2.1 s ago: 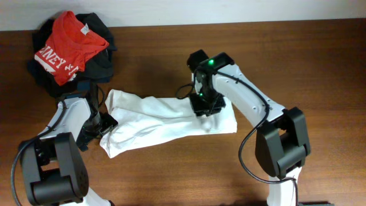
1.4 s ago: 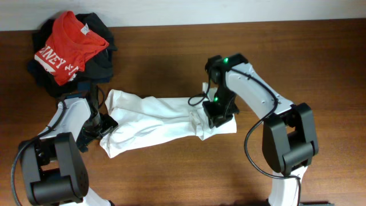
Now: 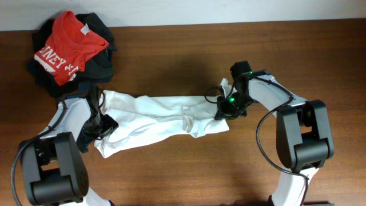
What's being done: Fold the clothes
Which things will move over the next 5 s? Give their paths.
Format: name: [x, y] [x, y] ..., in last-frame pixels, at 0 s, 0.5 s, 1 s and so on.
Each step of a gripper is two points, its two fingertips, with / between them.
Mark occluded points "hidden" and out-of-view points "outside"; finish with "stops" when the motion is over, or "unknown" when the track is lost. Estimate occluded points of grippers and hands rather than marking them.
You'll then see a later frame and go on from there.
white t-shirt: [160, 119] [189, 116] [187, 116] [177, 117] [188, 116] [197, 114] [197, 114] [197, 114] [196, 115] [193, 115] [192, 116]
robot's right gripper: [217, 118]/[218, 118] [257, 108]/[257, 108] [219, 108]/[219, 108] [199, 113]/[200, 113] [250, 99]/[260, 100] [233, 103]/[259, 101] [226, 112]/[246, 106] [223, 114]/[245, 107] [231, 116]/[237, 114] [230, 108]/[231, 108] [198, 114]/[211, 112]

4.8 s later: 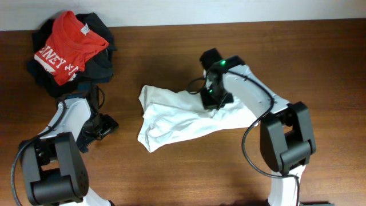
white t-shirt: [192, 116] [192, 116] [192, 116] [192, 116] [192, 116] [192, 116] [193, 115] [150, 114] [184, 110] [198, 112] [198, 112]
robot's left gripper: [87, 149]/[109, 133] [87, 150]/[109, 133] [88, 150]/[110, 133] [88, 149]/[110, 132] [122, 122]/[141, 111] [138, 113]/[158, 108] [155, 113]/[155, 113] [114, 107]/[114, 107] [189, 97]/[189, 97] [207, 109]/[221, 111] [191, 105]/[212, 108]
robot's right gripper: [210, 108]/[210, 108] [214, 112]/[222, 111] [223, 120]/[232, 119] [244, 125]/[245, 125] [276, 93]/[302, 104] stops

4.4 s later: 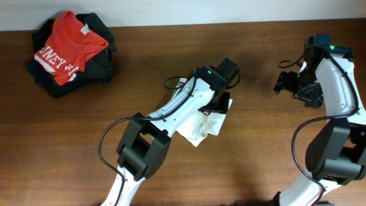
robot's left gripper: [208, 108]/[220, 110] [182, 105]/[202, 107] [211, 115]/[224, 118] [210, 114]/[222, 117] [212, 114]/[225, 117] [216, 115]/[216, 115] [200, 102]/[212, 105] [172, 123]/[172, 123] [183, 92]/[191, 92] [171, 85]/[179, 85] [148, 85]/[174, 83]

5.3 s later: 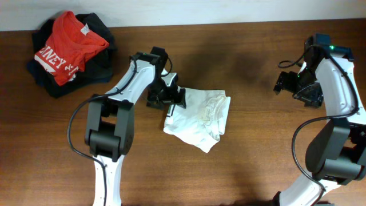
white t-shirt: [198, 117] [187, 100] [139, 54] [102, 29] [94, 27] [81, 27] [65, 35] [65, 38] stops
robot's left gripper: [163, 108]/[185, 107] [174, 110]/[175, 110] [121, 52]/[121, 52] [84, 25]/[85, 25] [92, 20]/[93, 19] [69, 18]/[69, 18] [28, 57]/[43, 43] [61, 34]/[65, 30] [35, 44]/[60, 23] [58, 131]/[94, 112] [75, 158]/[109, 142]

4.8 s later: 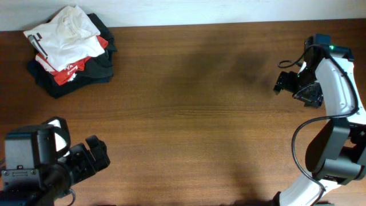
robot's left gripper: [72, 164]/[107, 147] [101, 117]/[135, 125] [88, 127]/[122, 129] [83, 134]/[114, 130] stops
robot's right gripper: [278, 93]/[304, 105] [278, 93]/[304, 104] [278, 93]/[304, 104] [278, 93]/[304, 104] [278, 93]/[304, 104] [279, 78]/[310, 89] [276, 119]/[306, 127] [261, 122]/[289, 123] [255, 125]/[285, 122] stops

